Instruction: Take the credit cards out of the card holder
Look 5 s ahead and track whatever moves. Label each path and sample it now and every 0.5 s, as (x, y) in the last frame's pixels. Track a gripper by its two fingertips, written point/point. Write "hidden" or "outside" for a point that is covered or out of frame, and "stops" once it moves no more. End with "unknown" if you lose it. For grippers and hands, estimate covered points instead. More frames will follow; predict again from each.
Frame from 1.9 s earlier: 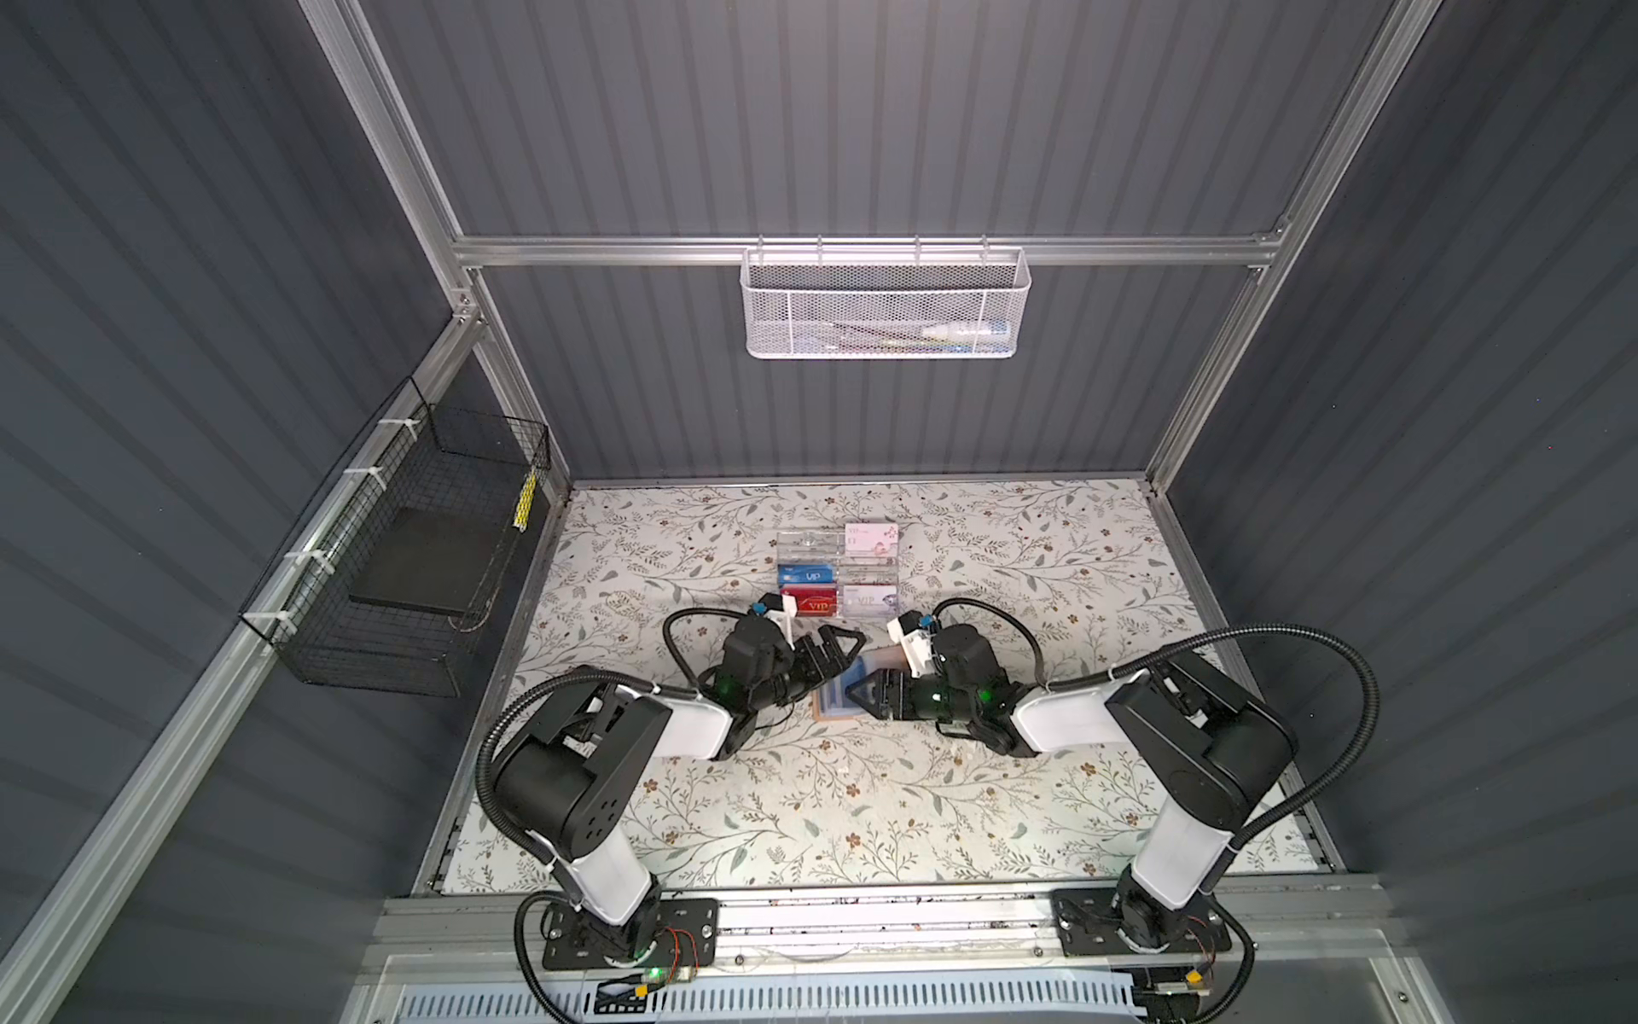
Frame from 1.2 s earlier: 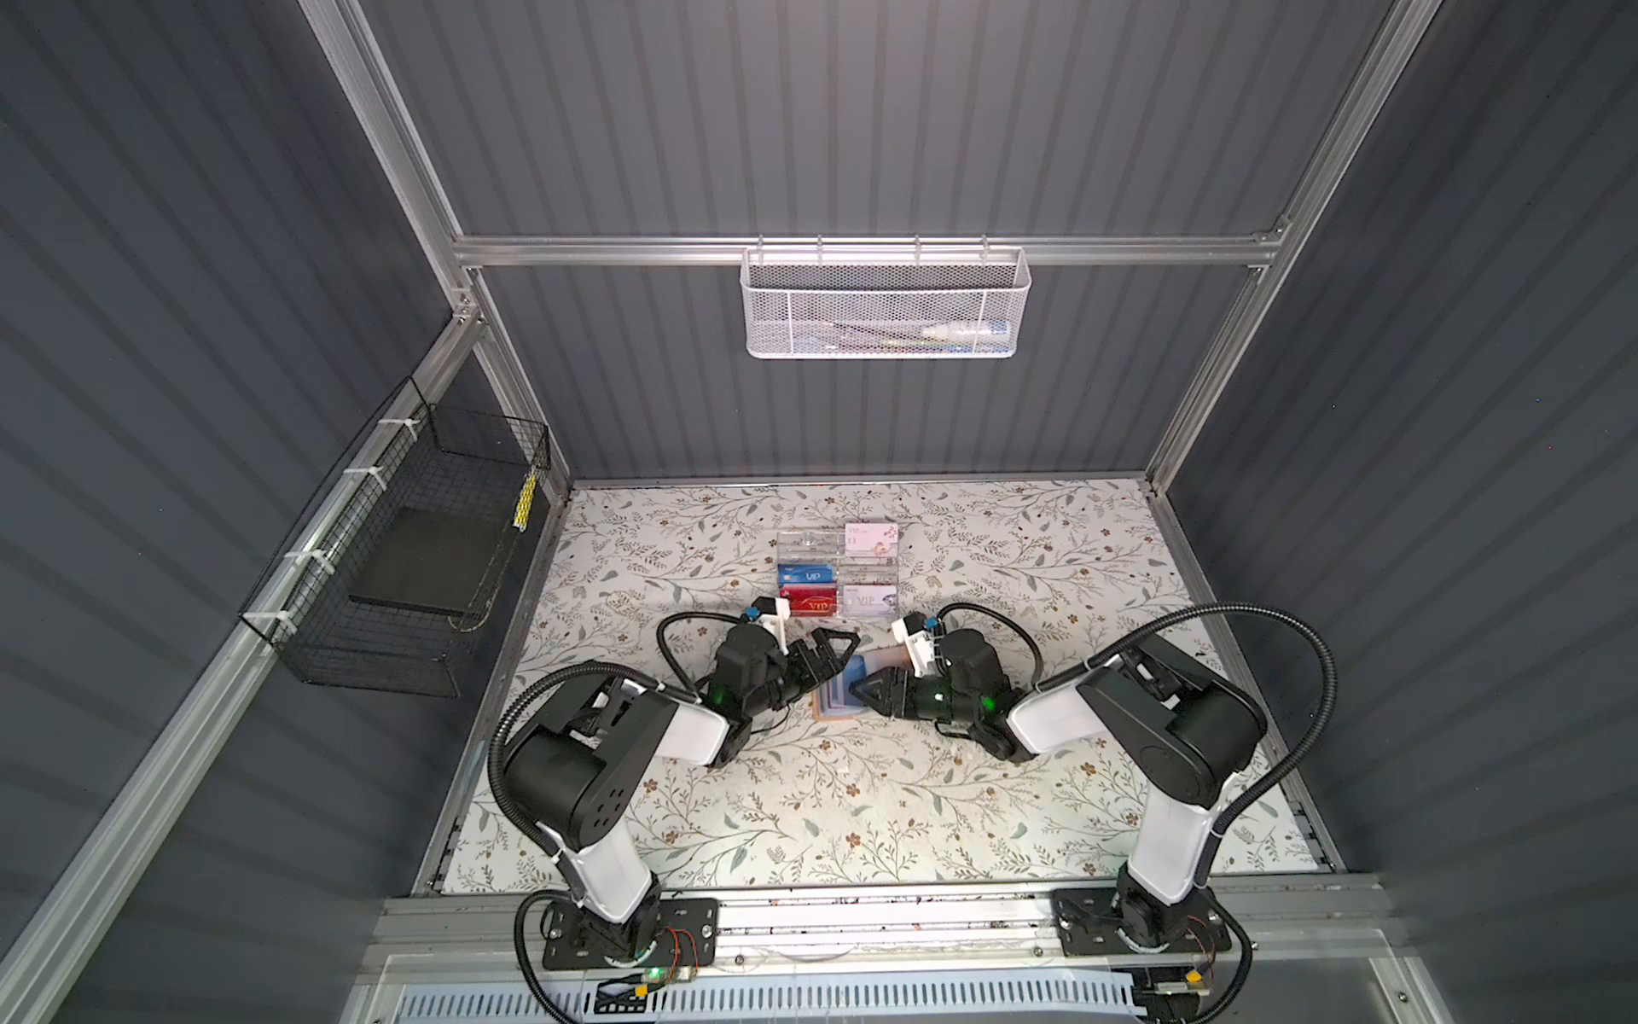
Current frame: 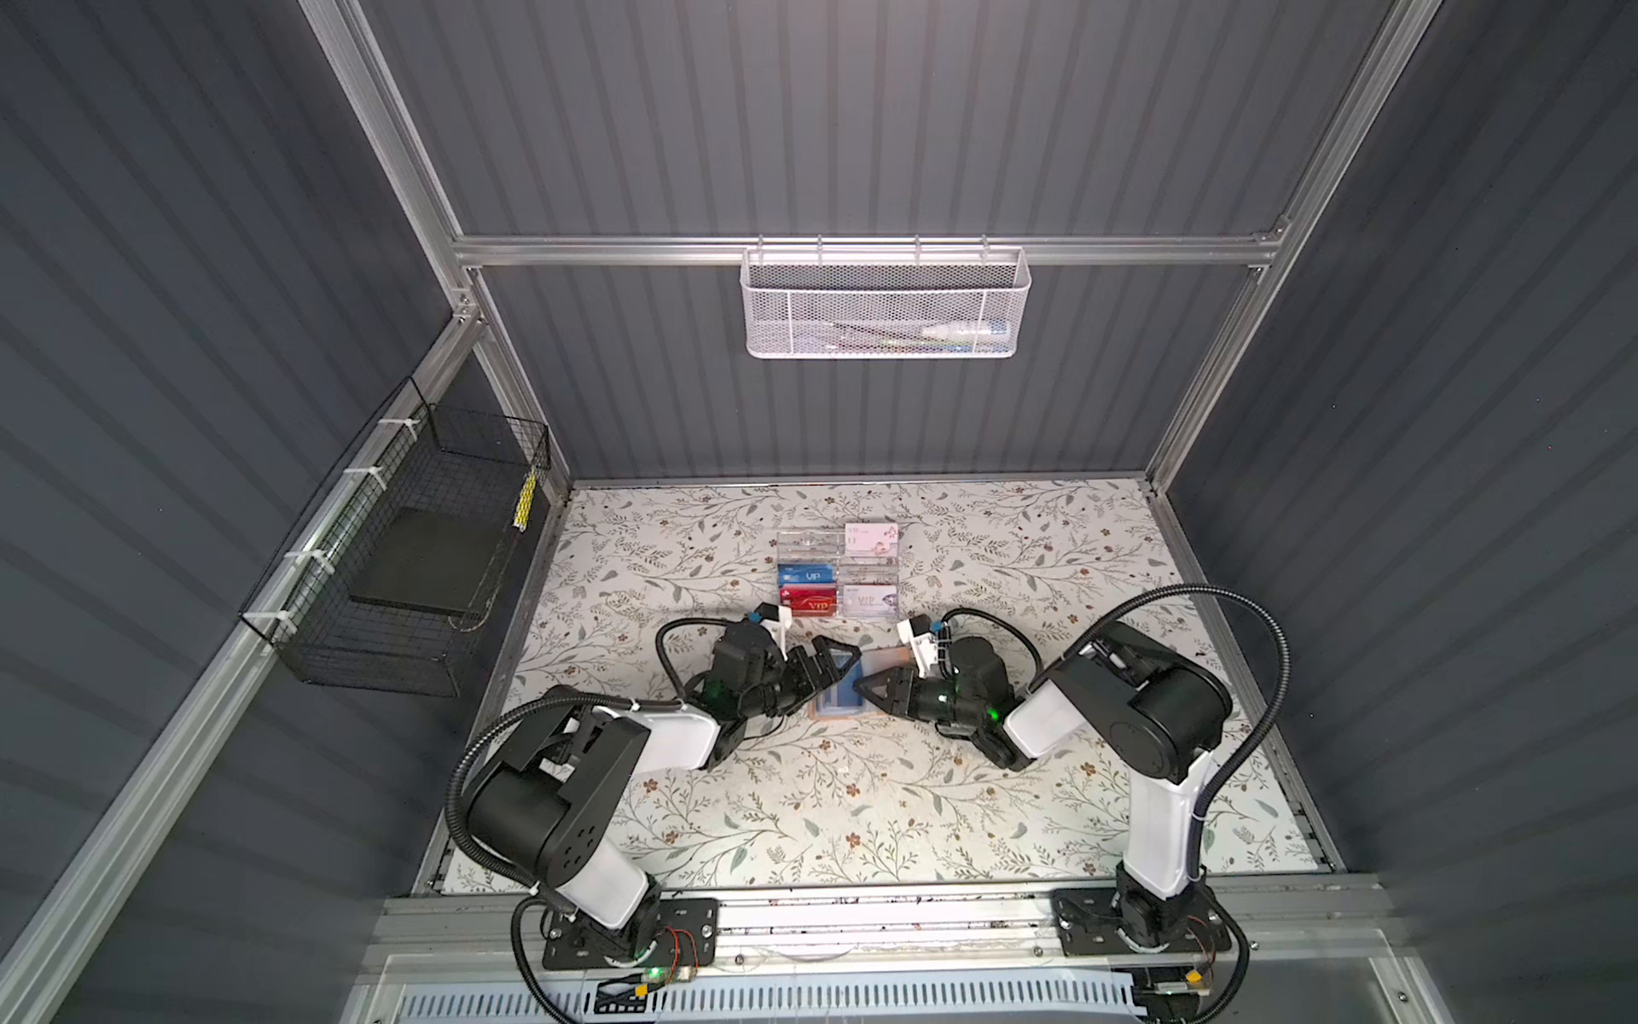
blue credit card: (842, 681) (842, 681) (842, 681) (841, 679) (842, 676) (842, 676) (850, 673) (861, 664) (864, 649) (863, 631) (859, 631)
robot's left gripper: (826, 679)/(860, 654) (826, 679)/(860, 655) (825, 678)/(859, 654) (823, 678)/(856, 655) (823, 677)/(855, 654) (823, 678)/(855, 655) (823, 678)/(855, 655) (824, 678)/(856, 656) (816, 683)/(854, 662) (804, 625)/(849, 611) (814, 611)/(851, 606)
robot's right gripper: (853, 688)/(860, 691) (853, 688)/(859, 691) (852, 687)/(857, 690) (848, 682)/(853, 685) (846, 680)/(849, 682) (850, 683)/(851, 684) (857, 681)/(858, 681) (870, 676)/(871, 677) (881, 664)/(882, 664) (878, 635)/(880, 635) (867, 640)/(868, 641)

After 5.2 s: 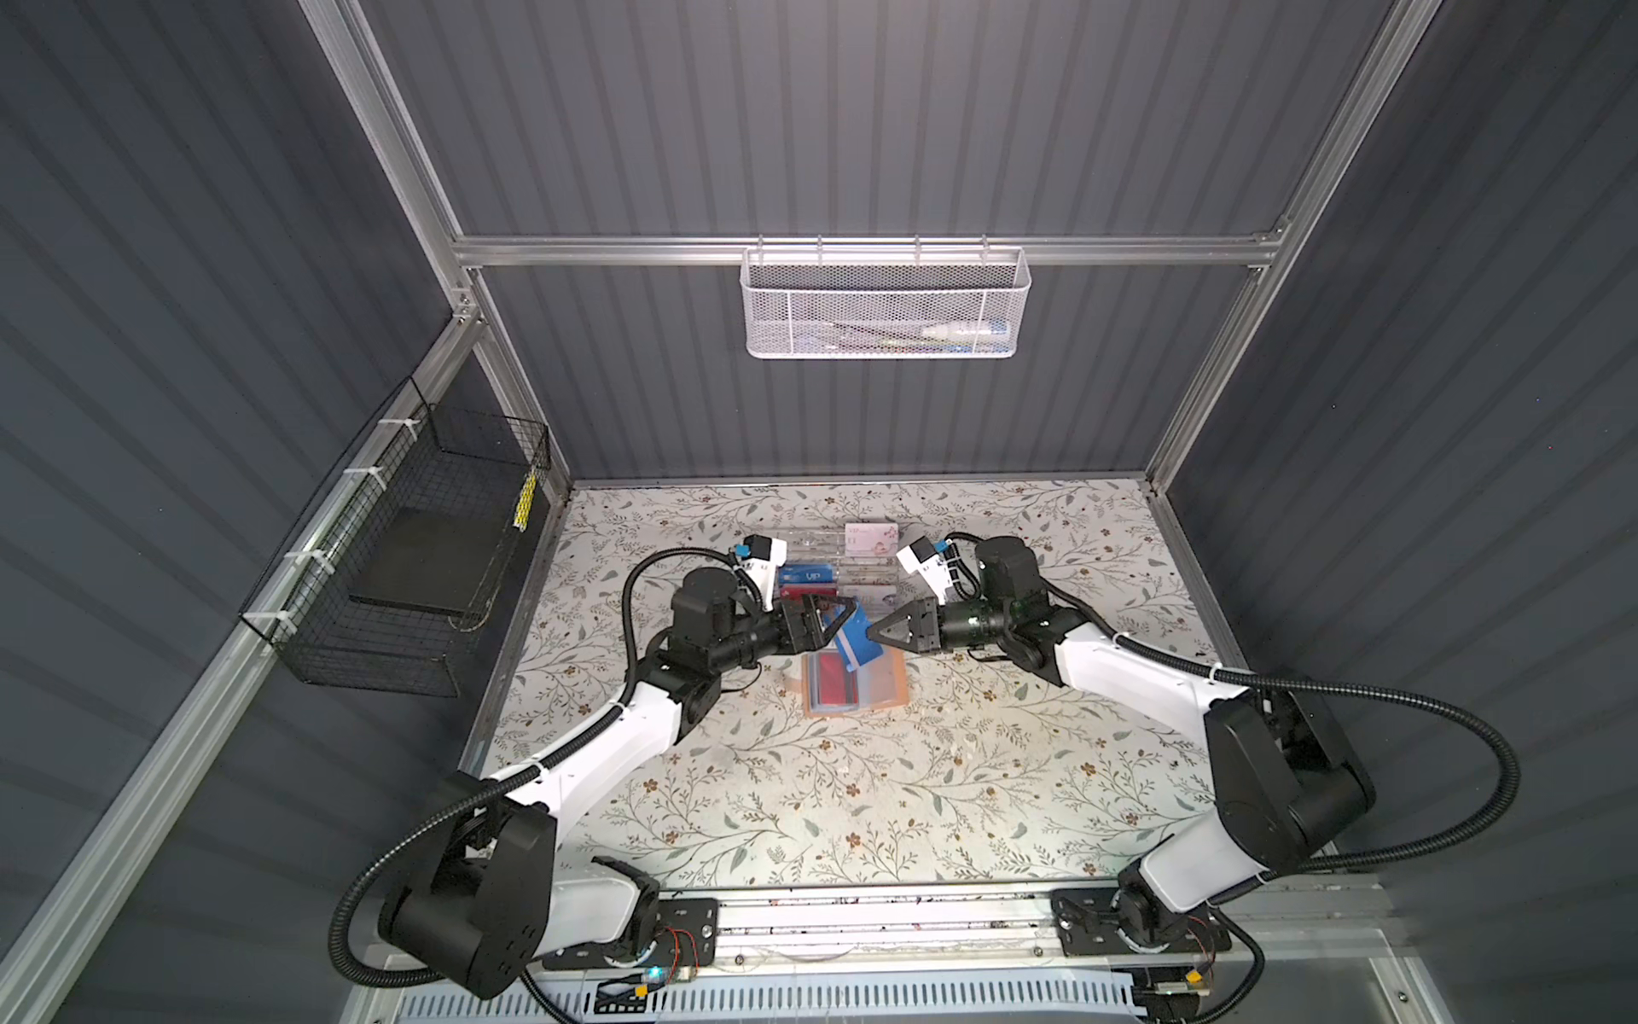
robot's left gripper: (818, 608)/(853, 604) (832, 603)/(856, 599) (842, 601)/(856, 598) (846, 600)/(852, 599) (849, 598)/(850, 598) (835, 600)/(836, 600) (775, 555)/(776, 554) (743, 590)/(744, 588) (780, 566)/(781, 565) (782, 583)/(782, 581) (790, 572)/(790, 570)
robot's right gripper: (868, 635)/(869, 635) (866, 616)/(867, 617) (870, 608)/(870, 608) (871, 607)/(871, 608) (874, 607)/(878, 613) (893, 597)/(900, 604) (895, 608)/(929, 608) (874, 588)/(928, 573) (877, 606)/(936, 584) stops

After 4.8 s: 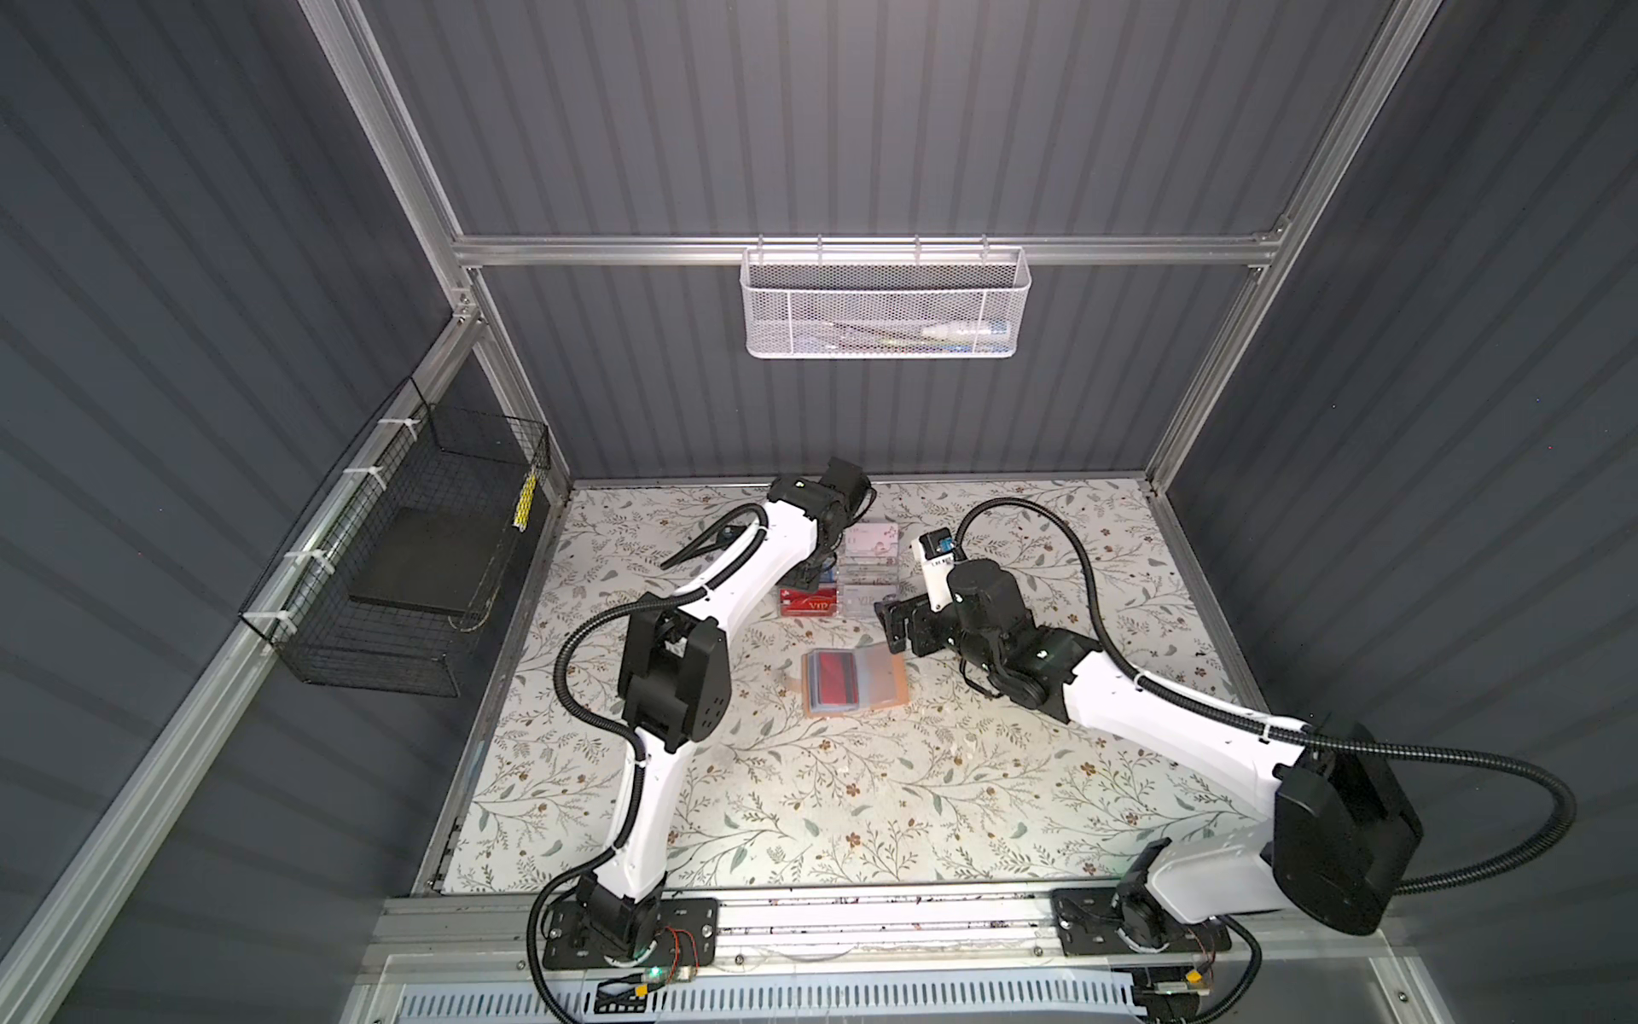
robot's left gripper: (788, 569)/(788, 567) (792, 565)/(792, 564) (794, 563)/(794, 561) (793, 569)/(793, 567) (795, 568)/(795, 566) (795, 570)/(796, 565) (798, 572)/(799, 566) (797, 559)/(798, 554) (791, 551)/(793, 544) (714, 564)/(759, 514) (698, 626)/(744, 583)
robot's right gripper: (876, 607)/(935, 586) (881, 608)/(939, 589) (879, 609)/(937, 590) (877, 609)/(934, 590) (876, 609)/(933, 590) (875, 610)/(931, 591) (873, 612)/(929, 592) (872, 613)/(927, 593) (872, 613)/(927, 593) (874, 615)/(930, 596) (855, 578)/(913, 556)

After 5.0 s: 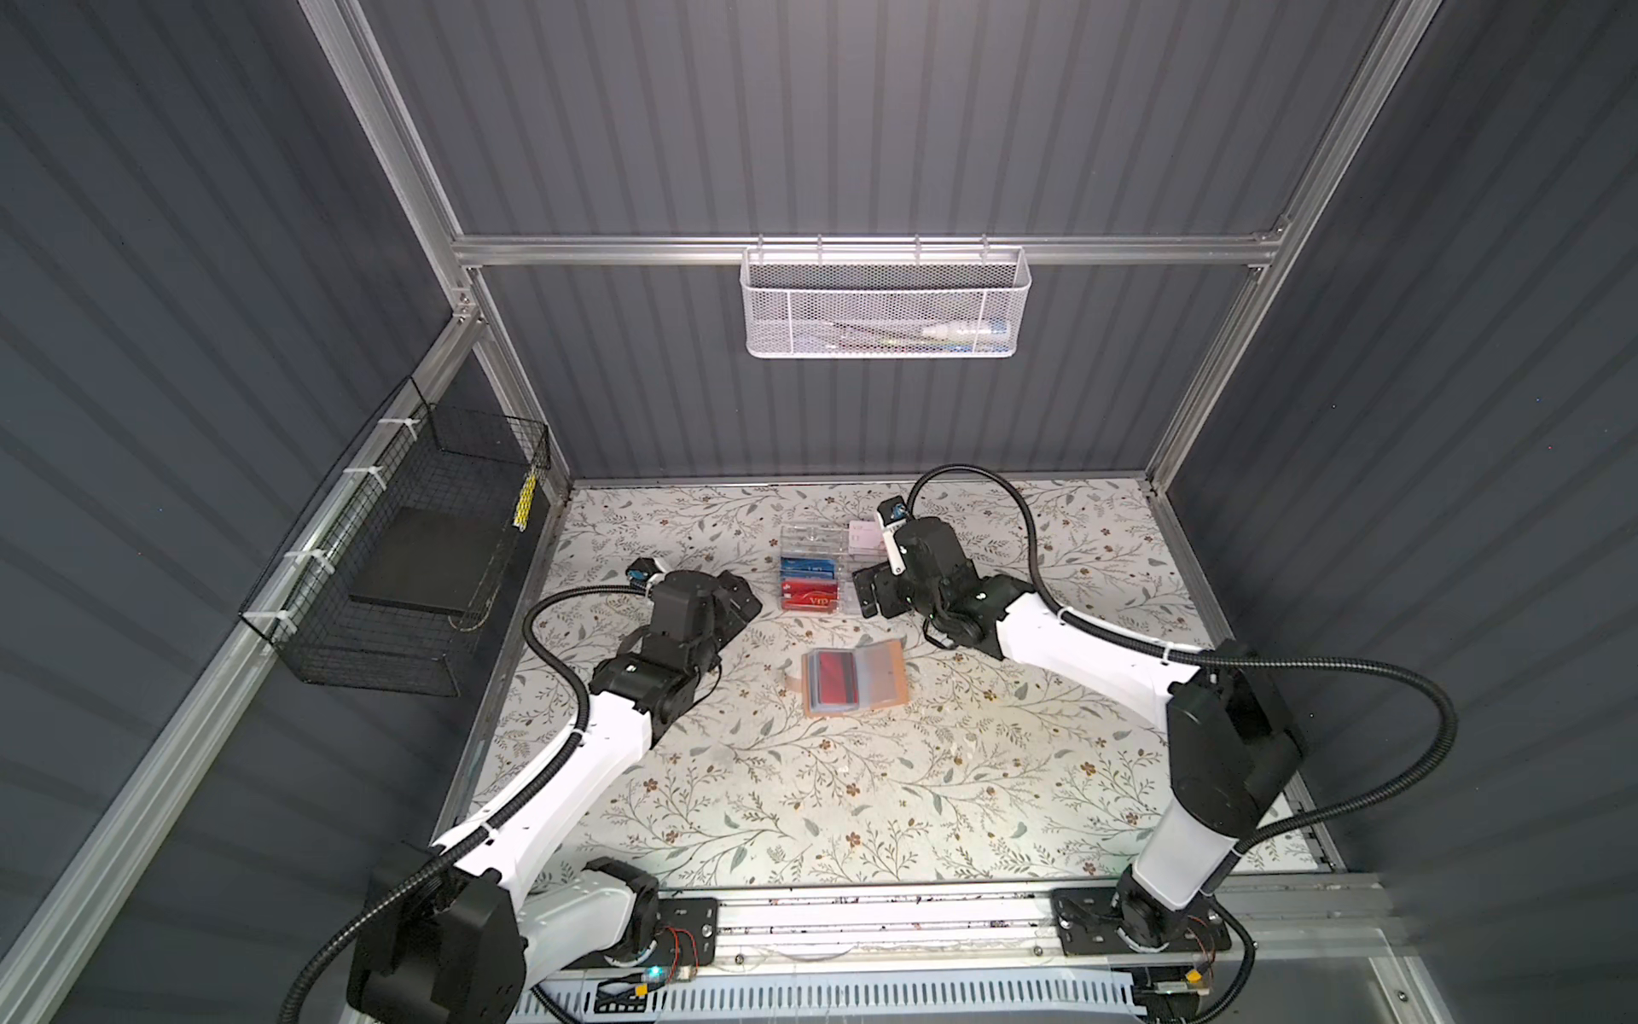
robot's left gripper: (698, 626)/(744, 583) (706, 669)/(747, 629) (716, 663)/(751, 624) (718, 671)/(752, 631) (720, 670)/(755, 631) (723, 674)/(757, 636) (725, 654)/(761, 619) (747, 567)/(787, 550) (763, 548)/(802, 536) (773, 536)/(810, 527) (774, 532)/(810, 524)
robot's right gripper: (855, 578)/(913, 556) (820, 582)/(871, 549) (810, 592)/(854, 553) (812, 574)/(857, 538) (816, 563)/(861, 529) (816, 563)/(862, 531) (826, 541)/(884, 512) (890, 545)/(948, 544) (873, 560)/(925, 562) (861, 547)/(911, 548) (854, 544)/(902, 544)

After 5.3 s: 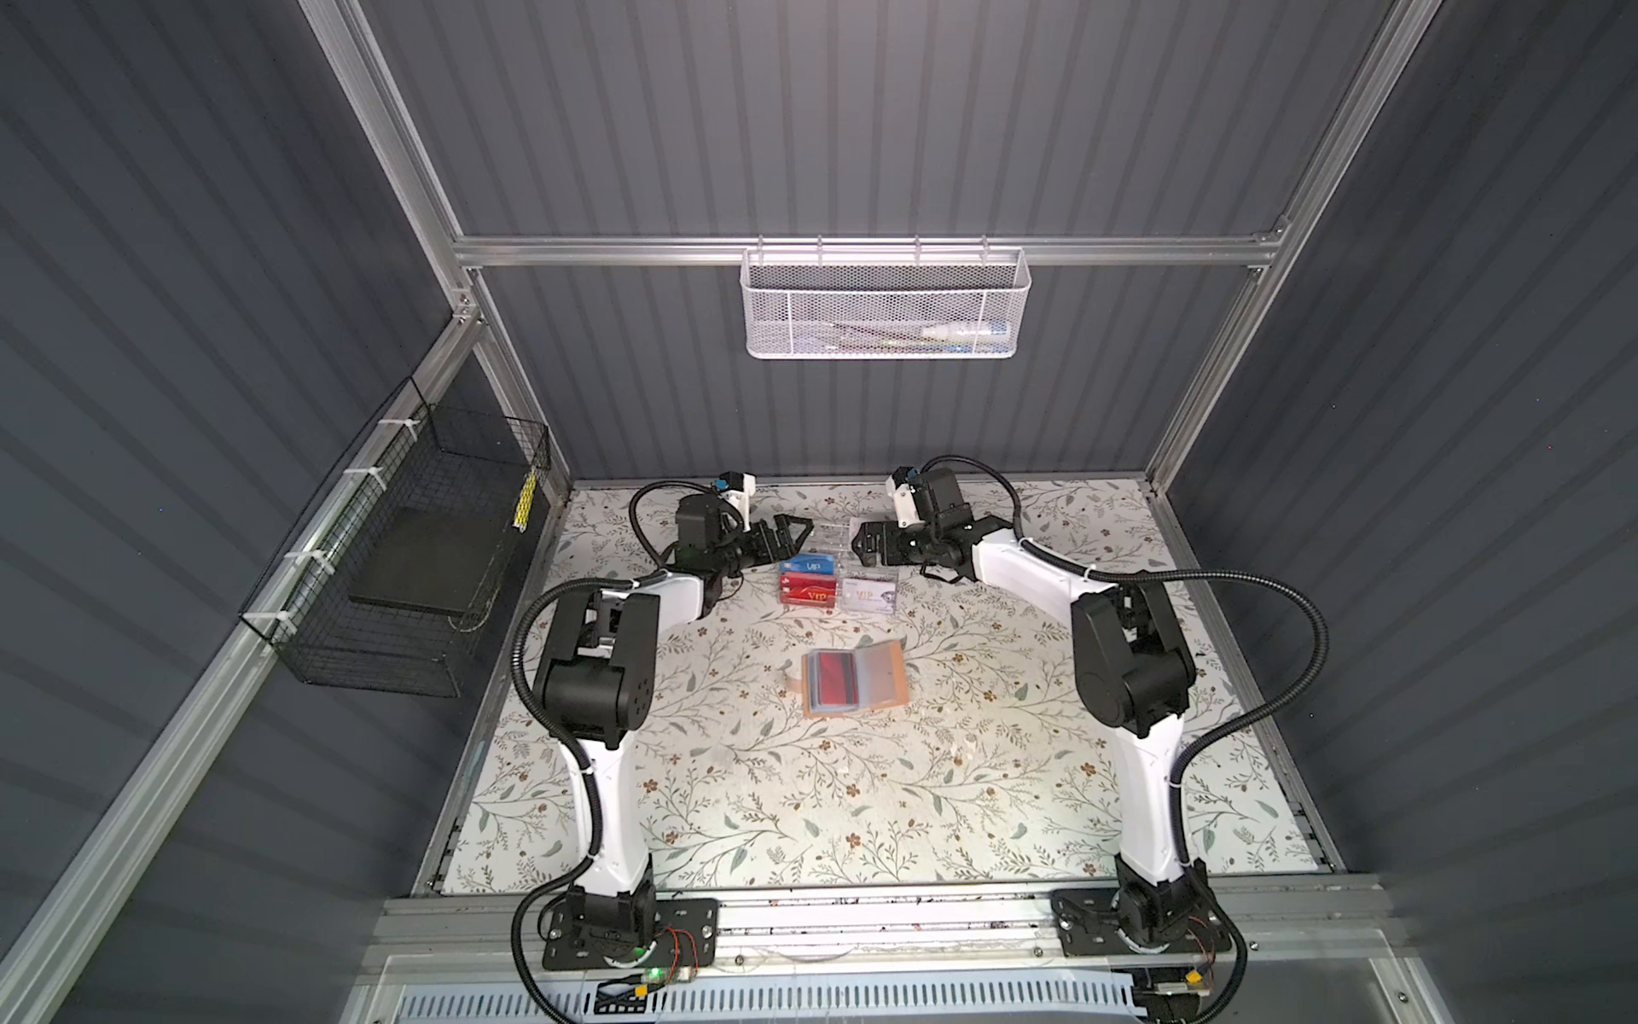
robot's left gripper: (774, 531)/(810, 522) (771, 545)/(807, 535) (751, 556)/(792, 542) (737, 567)/(780, 548) (793, 636)/(828, 610) (804, 652)/(831, 616) (803, 677)/(828, 638) (803, 677)/(826, 637) (799, 676)/(818, 636) stops
robot's right gripper: (850, 546)/(899, 544) (836, 548)/(884, 542) (835, 553)/(883, 546) (862, 557)/(915, 551) (857, 660)/(913, 642) (846, 700)/(904, 679) (831, 692)/(890, 672) (820, 694)/(878, 673) (818, 689)/(877, 669) (824, 687)/(883, 668) (836, 678)/(896, 660)

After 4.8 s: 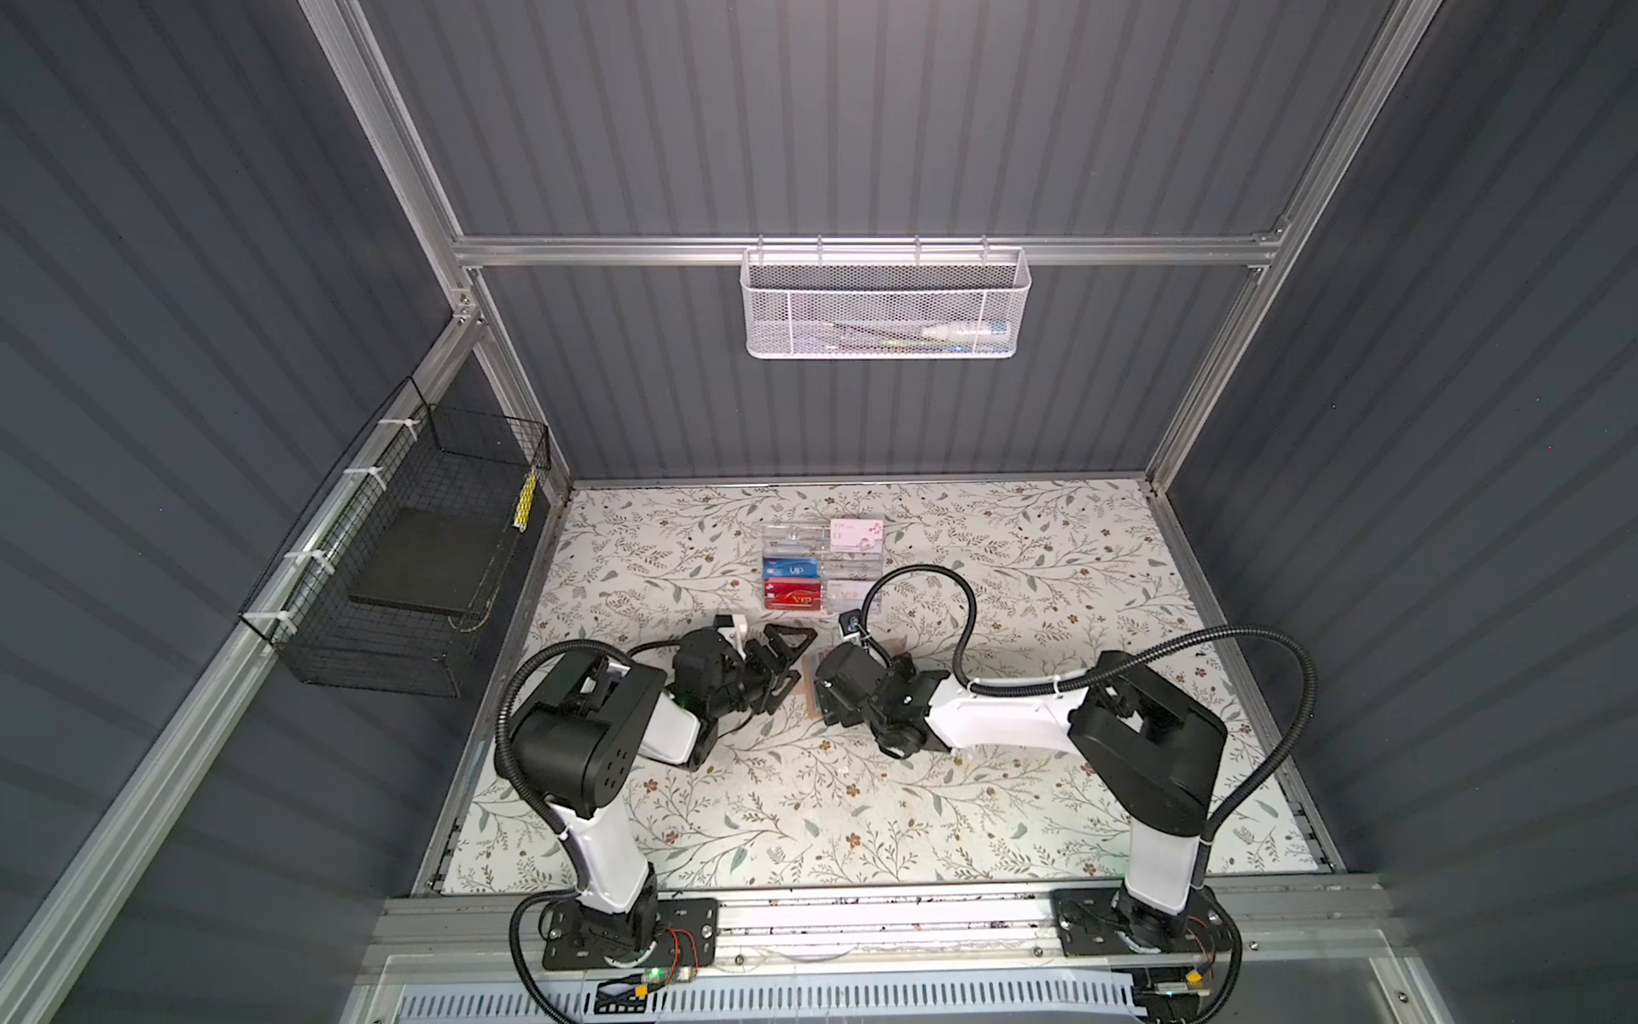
robot's left gripper: (798, 673)/(813, 634) (797, 672)/(812, 633) (799, 670)/(811, 631) (799, 669)/(810, 630) (789, 674)/(807, 634) (805, 649)/(831, 614) (837, 647)/(864, 608) (849, 655)/(876, 616) stops
robot's right gripper: (828, 683)/(887, 664) (844, 675)/(904, 657) (864, 667)/(925, 653) (896, 673)/(957, 662) (897, 662)/(958, 654) (872, 649)/(923, 648) (858, 666)/(903, 670) (864, 671)/(906, 678) stops

